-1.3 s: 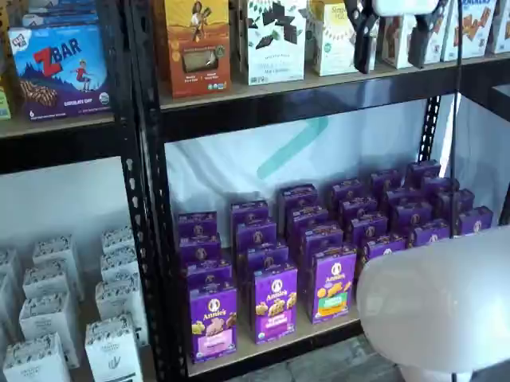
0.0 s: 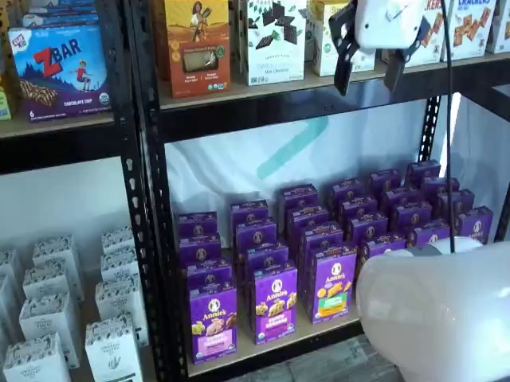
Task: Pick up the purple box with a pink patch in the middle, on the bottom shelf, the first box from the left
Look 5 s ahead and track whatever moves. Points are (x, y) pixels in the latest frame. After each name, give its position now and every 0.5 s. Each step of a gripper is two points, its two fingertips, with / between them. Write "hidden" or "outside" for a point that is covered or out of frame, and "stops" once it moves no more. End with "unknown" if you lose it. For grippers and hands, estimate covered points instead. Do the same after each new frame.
robot gripper with black fingers: (343, 95)/(391, 91) (324, 125)/(371, 123) (307, 155)/(352, 154) (297, 181)/(339, 180) (288, 203)/(328, 202) (278, 219)/(316, 218) (267, 234)/(305, 232) (259, 249)/(295, 246) (252, 263)/(287, 261) (248, 274)/(282, 271) (246, 282)/(279, 277)

